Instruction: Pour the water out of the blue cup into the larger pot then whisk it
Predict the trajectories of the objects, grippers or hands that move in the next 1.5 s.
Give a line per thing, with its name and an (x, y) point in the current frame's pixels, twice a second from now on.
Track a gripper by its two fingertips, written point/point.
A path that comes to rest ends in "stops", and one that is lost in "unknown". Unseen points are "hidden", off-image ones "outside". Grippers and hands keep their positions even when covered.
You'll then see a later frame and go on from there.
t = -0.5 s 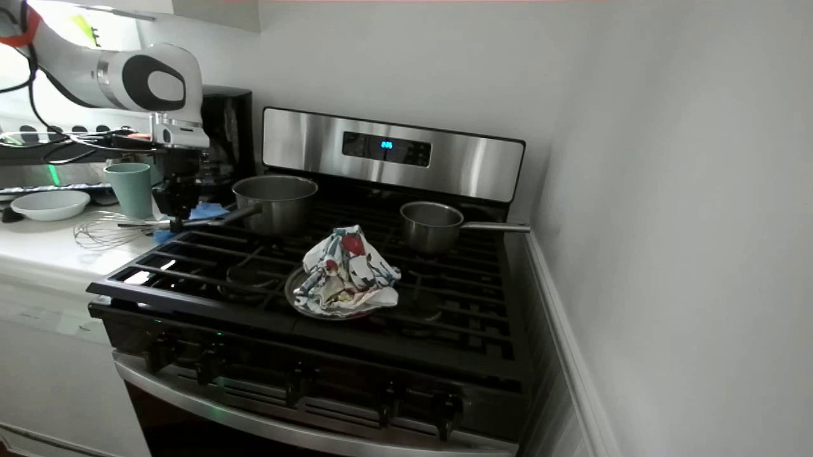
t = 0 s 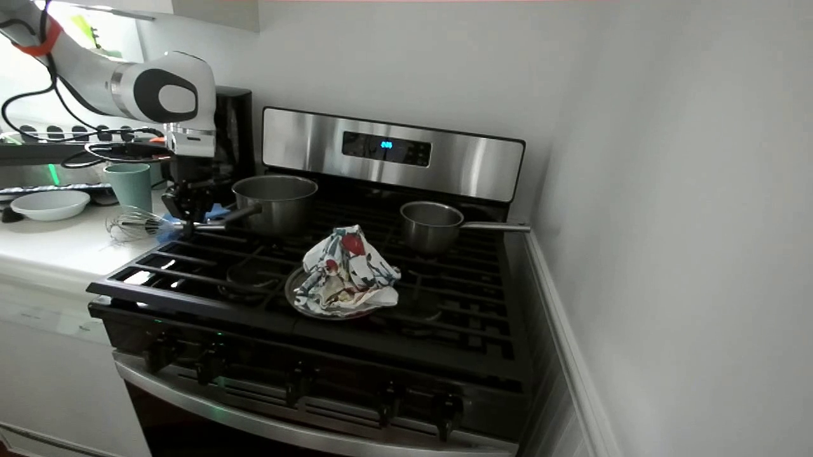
gripper: (191, 236)/(198, 233) (191, 235)/(212, 228) (190, 218)/(219, 206) (185, 189)/(205, 181)

